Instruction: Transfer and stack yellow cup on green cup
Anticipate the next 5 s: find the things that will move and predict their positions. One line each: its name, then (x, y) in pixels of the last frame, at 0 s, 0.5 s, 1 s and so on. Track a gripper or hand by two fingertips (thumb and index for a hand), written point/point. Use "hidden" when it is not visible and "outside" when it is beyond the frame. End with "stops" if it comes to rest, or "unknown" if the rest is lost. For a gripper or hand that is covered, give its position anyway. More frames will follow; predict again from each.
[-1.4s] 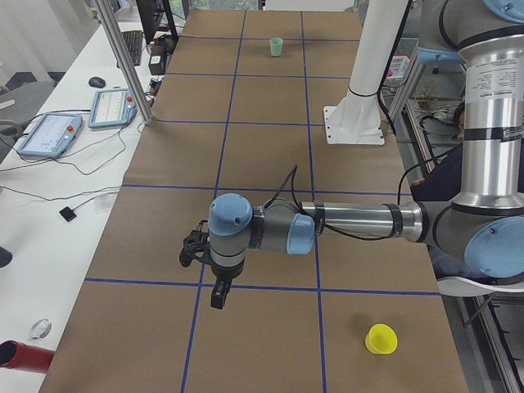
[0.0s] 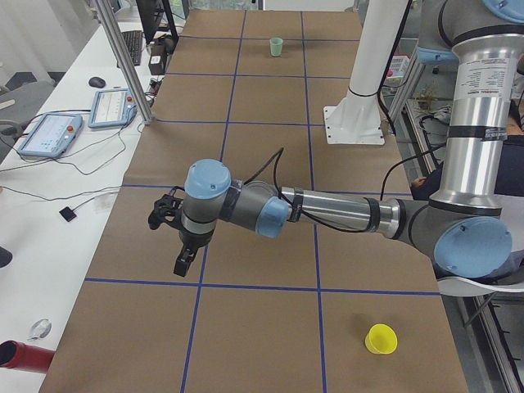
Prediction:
person's hand: (421, 180)/(413, 183) (421, 180)/(413, 183) (421, 181)/(413, 183) (422, 181)/(413, 183) outside outside outside (454, 174)/(467, 171) (460, 173)/(472, 170) outside outside
robot's left gripper: (183, 273)/(198, 245) (165, 262)/(181, 236) (156, 255)/(171, 229) (155, 239)/(159, 215) (174, 235)/(168, 217) (199, 235)/(180, 225) (234, 245)/(207, 244) (269, 271)/(239, 282) (298, 281)/(273, 300) (323, 285)/(303, 308) (348, 298)/(332, 324)

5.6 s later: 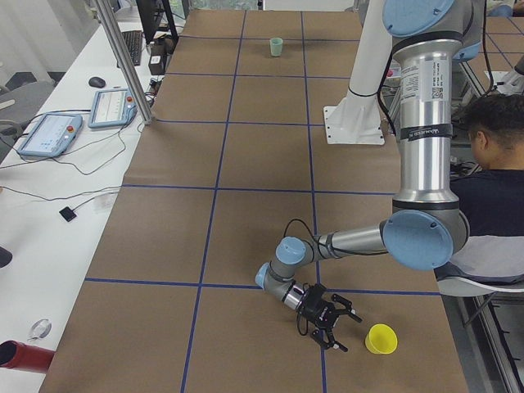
yellow cup: (381, 339) (381, 339) (381, 339) (381, 339) (382, 340) (382, 340) (385, 343) (394, 358) (400, 368) hidden hidden
robot's left gripper: (361, 322)/(348, 349) (371, 326)/(361, 355) (373, 320)/(366, 349) (381, 321)/(376, 351) (388, 329)/(384, 359) (389, 331)/(385, 362) (392, 336)/(388, 360) (400, 345)/(395, 368) (412, 367)/(403, 391) outside outside

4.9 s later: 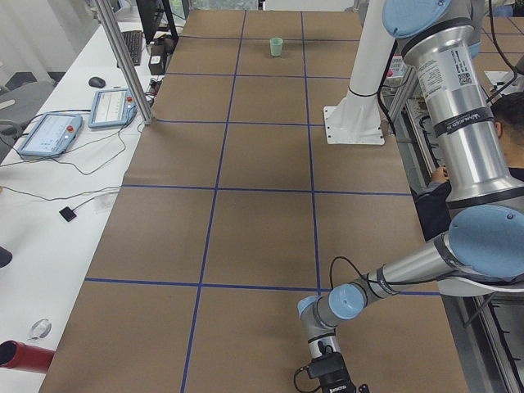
yellow cup: hidden hidden hidden (269, 391) (224, 338) (179, 285) (153, 234) (178, 187) (204, 140) (225, 104) (235, 98)
robot's left gripper: outside outside outside outside (206, 374)/(195, 352) (148, 300)/(148, 279) (147, 229)/(156, 209) (168, 169)/(183, 155) (194, 135)/(210, 126) (224, 113)/(240, 109) (233, 105)/(249, 104)
robot's right gripper: (261, 7)/outside (260, 6)/outside (258, 6)/outside (257, 6)/outside (257, 7)/outside (256, 6)/outside (256, 6)/outside (253, 6)/outside (251, 5)/(247, 1) (241, 5)/(239, 3) (236, 23)/(235, 23)

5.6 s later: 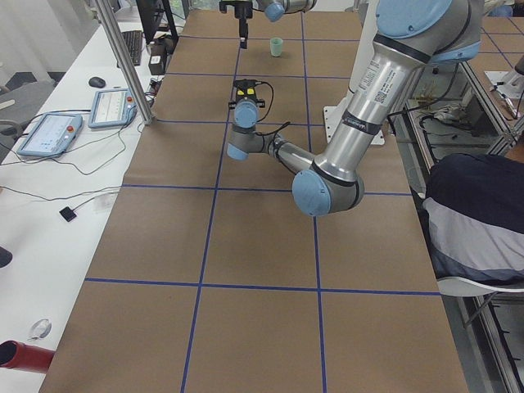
yellow cup: (246, 92) (250, 90) (254, 87) (258, 85) (259, 85) (259, 85) (260, 85) (261, 86) (258, 82) (246, 71) (236, 60)
robot's left gripper: (240, 101)/(255, 101) (245, 99)/(260, 99) (250, 94)/(264, 94) (251, 92)/(266, 92) (251, 92)/(266, 92) (252, 92)/(266, 92) (254, 91)/(269, 92) (255, 91)/(270, 91) (251, 92)/(271, 93) (242, 97)/(262, 95) (218, 113)/(237, 109)
robot's right gripper: (244, 50)/(246, 50) (253, 69)/(255, 67) (254, 80)/(256, 77) (254, 83)/(257, 79) (258, 88)/(260, 83) (261, 91)/(261, 86) (262, 90)/(262, 90) (262, 88)/(262, 88) (262, 84)/(262, 84) (248, 72)/(248, 72) (237, 57)/(237, 57)

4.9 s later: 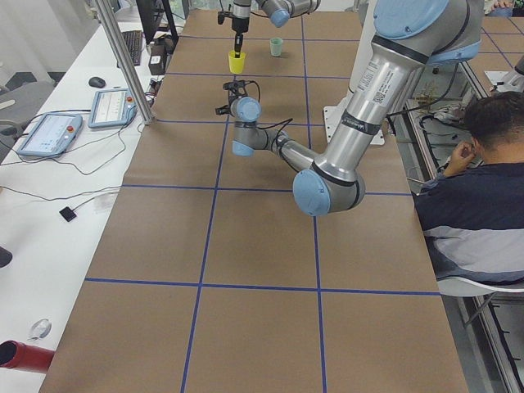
yellow cup: (237, 62) (234, 51) (234, 40) (240, 29) (247, 25) (255, 22) (263, 22) (272, 24) (276, 28) (277, 33) (277, 37)
robot's left gripper: (223, 109)/(242, 105) (196, 134)/(214, 127) (173, 172)/(192, 162) (160, 218)/(179, 204) (170, 265)/(185, 244) (201, 293)/(211, 266) (230, 297)/(238, 268) (245, 294)/(251, 264) stops
robot's right gripper: (239, 60)/(239, 60) (234, 44)/(234, 44) (236, 33)/(236, 33) (241, 24)/(241, 24) (247, 21)/(247, 21) (254, 19)/(254, 18) (260, 18)/(260, 18) (271, 19)/(271, 18) (277, 25)/(277, 25) (278, 32)/(278, 31) (278, 33)/(277, 31)

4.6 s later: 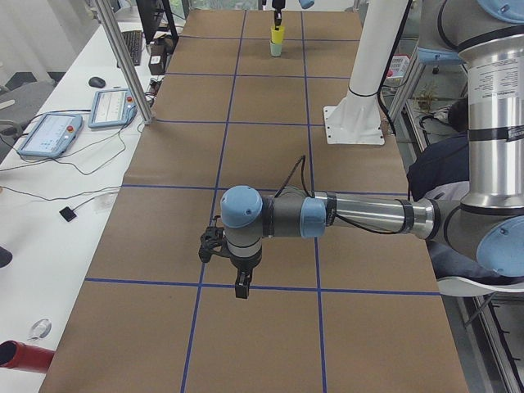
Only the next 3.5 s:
robot's right gripper: (278, 32)/(278, 32) (278, 33)/(277, 31) (276, 31)/(274, 25) (271, 16)/(268, 9) (268, 4)/outside stops

